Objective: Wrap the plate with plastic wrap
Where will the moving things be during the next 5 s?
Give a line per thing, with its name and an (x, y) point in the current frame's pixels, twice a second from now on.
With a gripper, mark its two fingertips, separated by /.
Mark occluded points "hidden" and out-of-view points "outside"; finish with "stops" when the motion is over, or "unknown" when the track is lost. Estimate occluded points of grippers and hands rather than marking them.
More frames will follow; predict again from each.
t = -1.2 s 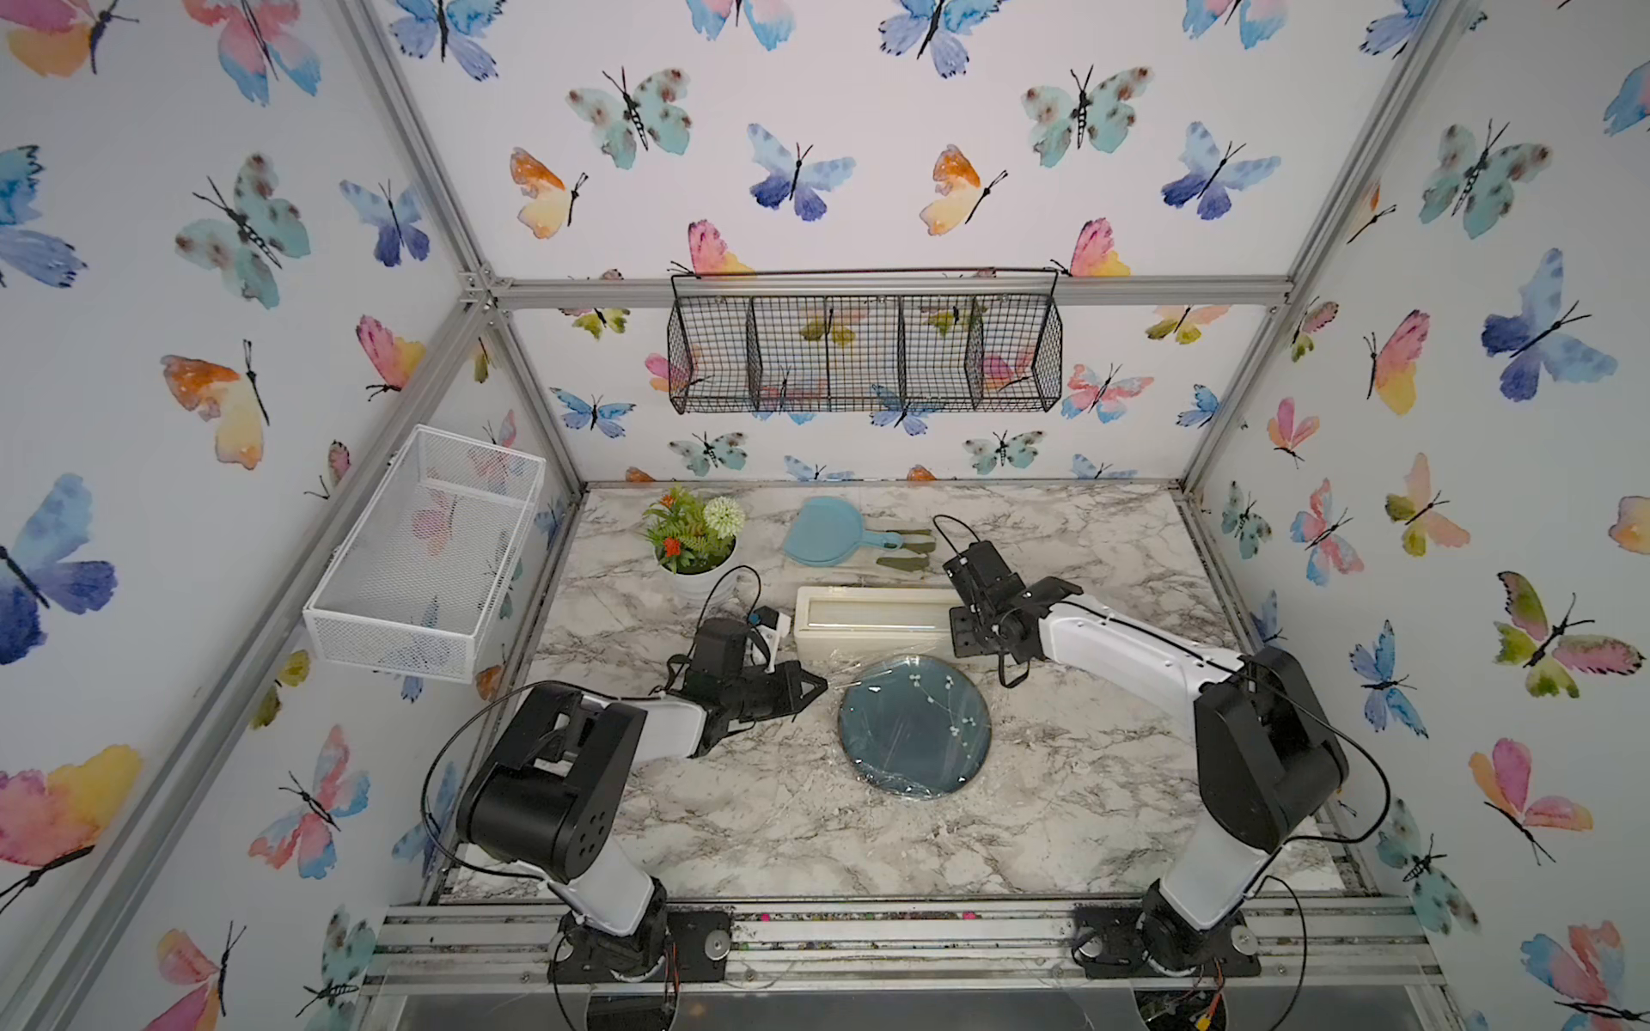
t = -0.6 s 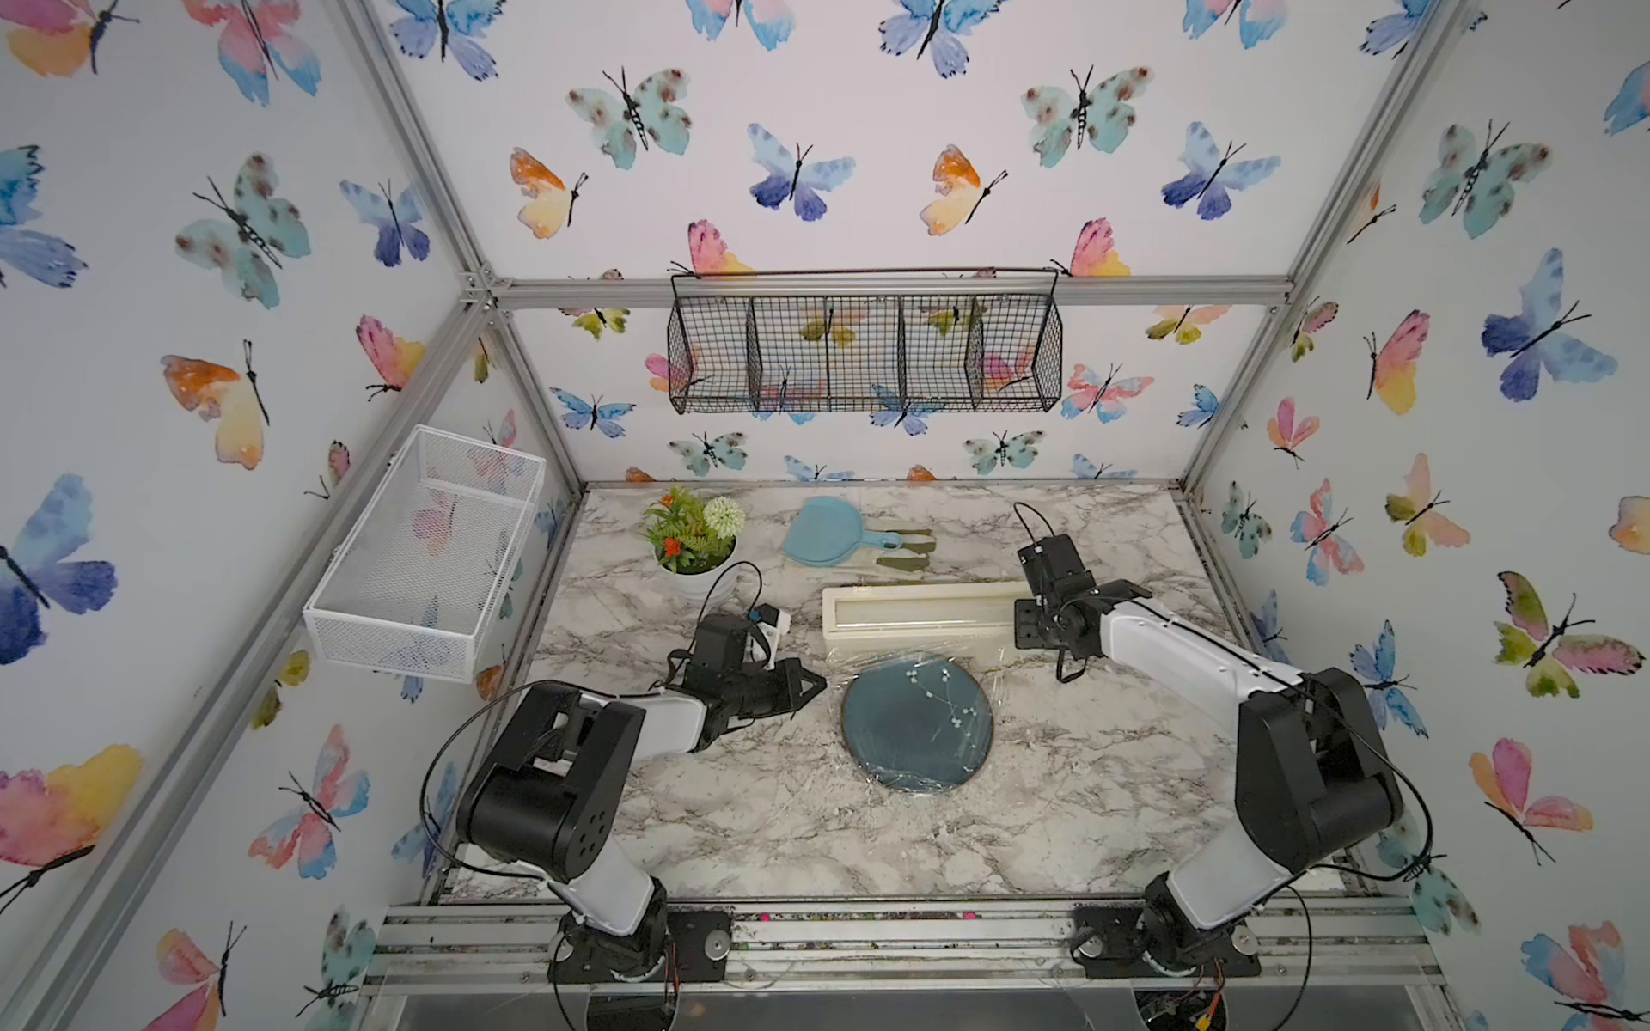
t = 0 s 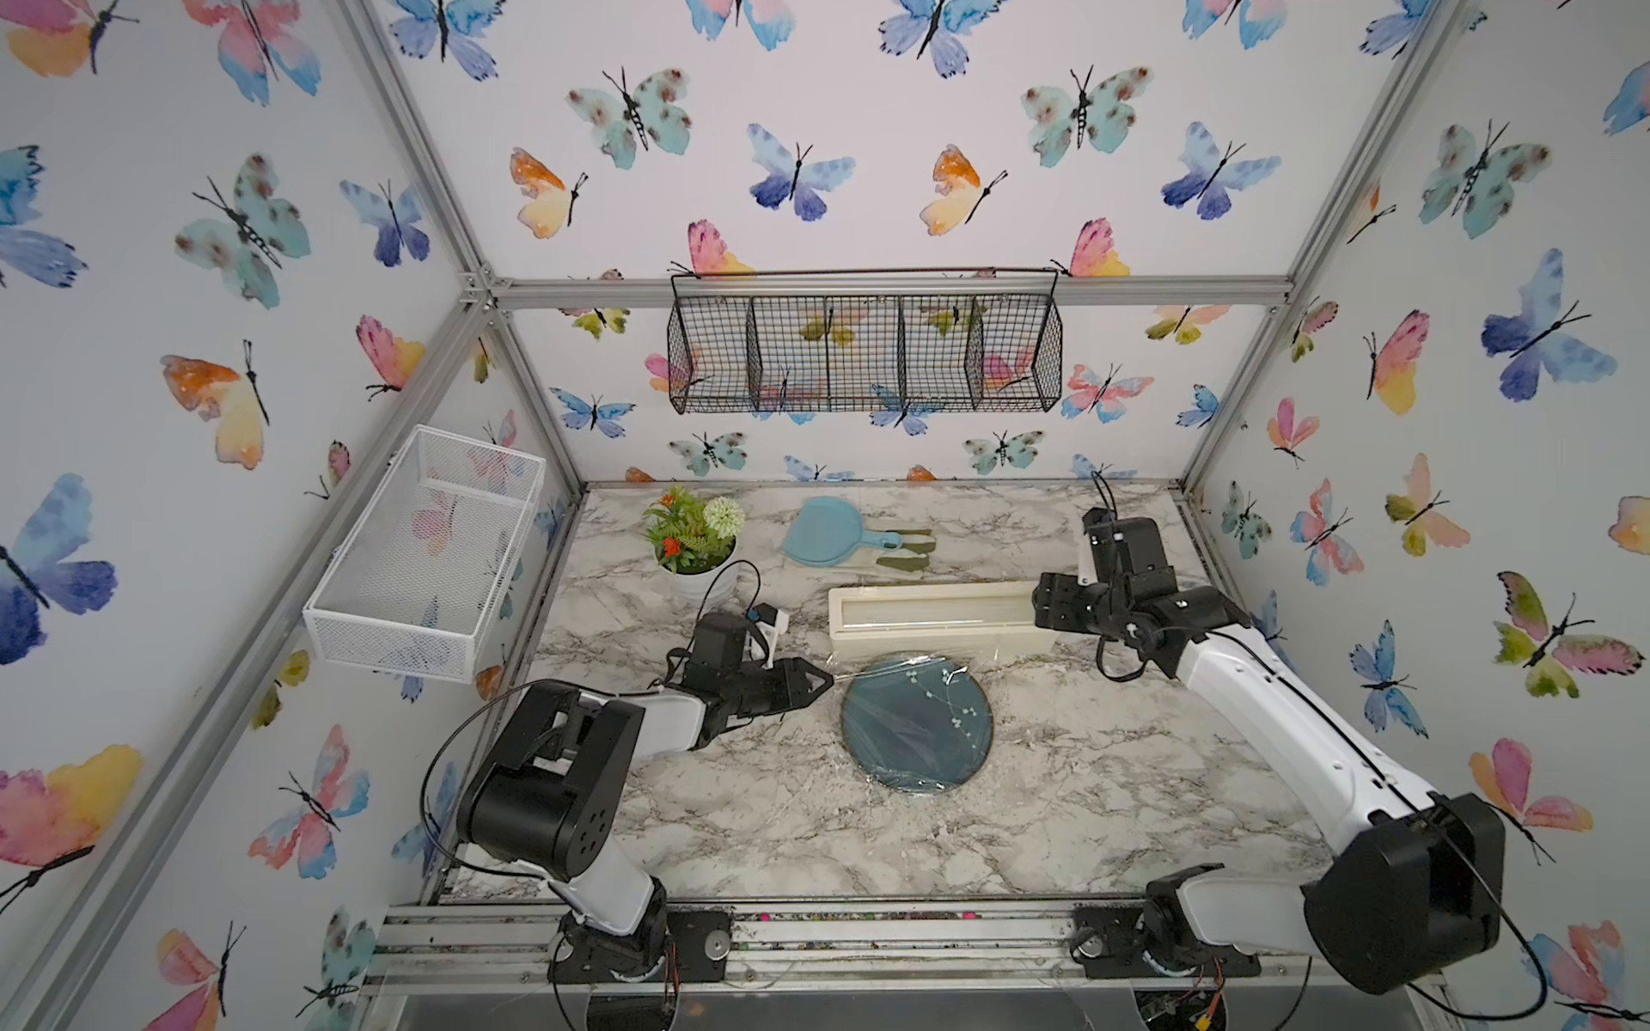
robot's left gripper: (812, 685)/(831, 679) (809, 670)/(836, 663) (836, 669)/(841, 667) (836, 664)/(838, 664) (827, 674)/(834, 672) (822, 671)/(846, 665) (805, 658)/(835, 652) (831, 686)/(857, 678) (830, 683)/(858, 673) (829, 659)/(862, 653) (847, 660)/(876, 654)
robot's right gripper: (1034, 595)/(1082, 601) (979, 693)/(1014, 701) (969, 663)/(991, 668) (975, 647)/(981, 648) (976, 655)/(983, 656) (977, 653)/(998, 658) (979, 634)/(1000, 638) (961, 673)/(976, 678) (967, 657)/(988, 664) (949, 638)/(965, 642) (931, 649)/(946, 652)

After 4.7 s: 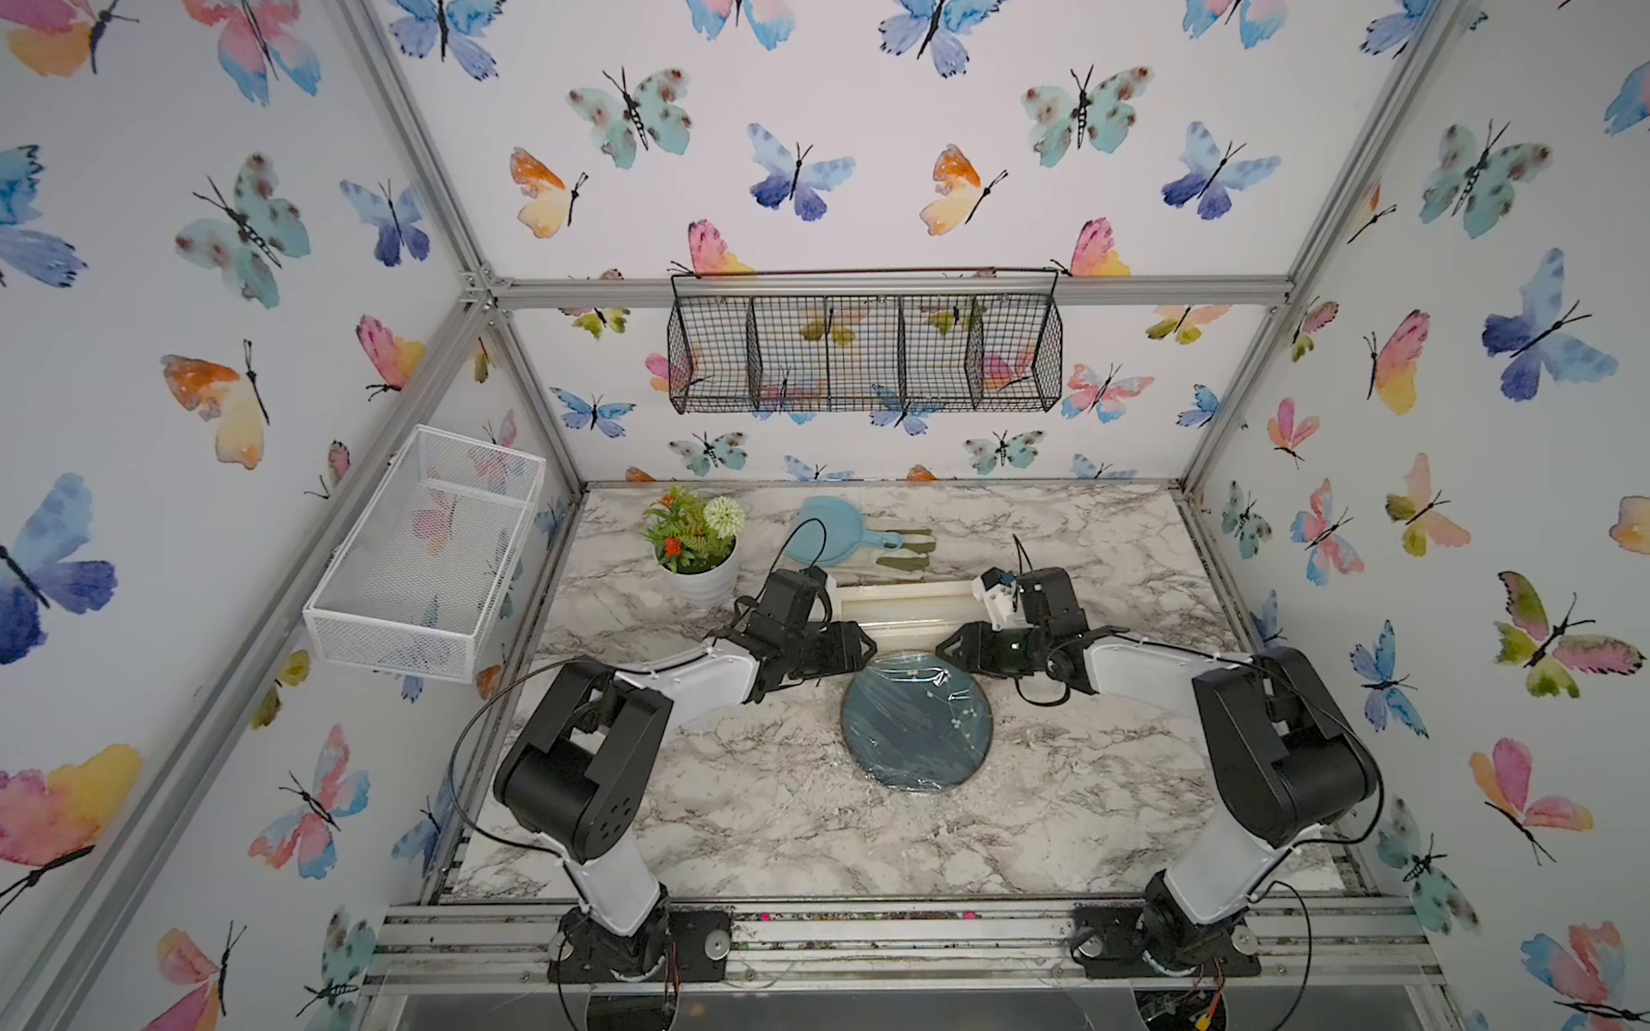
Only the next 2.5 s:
robot's left gripper: (843, 653)/(874, 647) (847, 660)/(875, 654) (819, 635)/(873, 630) (701, 625)/(768, 633) (619, 644)/(687, 636) (619, 643)/(687, 633)
robot's right gripper: (935, 650)/(951, 653) (931, 648)/(945, 652) (943, 611)/(980, 611) (1053, 626)/(1121, 623) (1089, 634)/(1157, 643) (1086, 626)/(1153, 635)

